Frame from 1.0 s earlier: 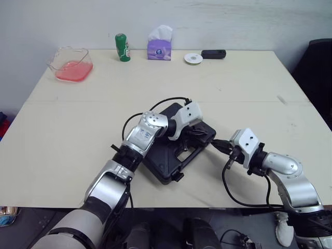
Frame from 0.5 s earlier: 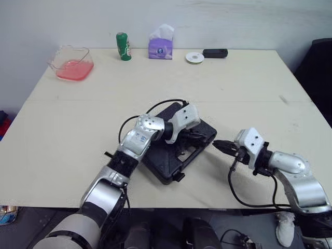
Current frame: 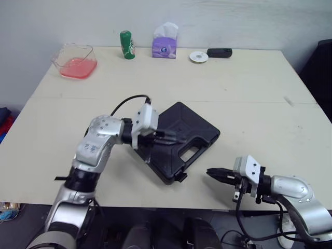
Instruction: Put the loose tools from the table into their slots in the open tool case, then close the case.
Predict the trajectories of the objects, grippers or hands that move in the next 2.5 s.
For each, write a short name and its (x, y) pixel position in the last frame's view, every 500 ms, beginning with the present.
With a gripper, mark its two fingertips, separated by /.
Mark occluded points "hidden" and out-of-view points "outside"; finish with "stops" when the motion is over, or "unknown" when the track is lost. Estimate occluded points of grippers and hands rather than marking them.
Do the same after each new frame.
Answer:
left gripper: (186, 141)/(186, 138) (178, 153)/(178, 150) (171, 165)/(171, 163) (163, 161)/(163, 158) (155, 157)/(155, 154) (148, 154)/(148, 150)
right gripper: (206, 172)/(207, 170) (194, 178)/(194, 175) (181, 184)/(182, 181) (191, 177)/(192, 174) (201, 170)/(202, 167) (210, 164)/(210, 162)

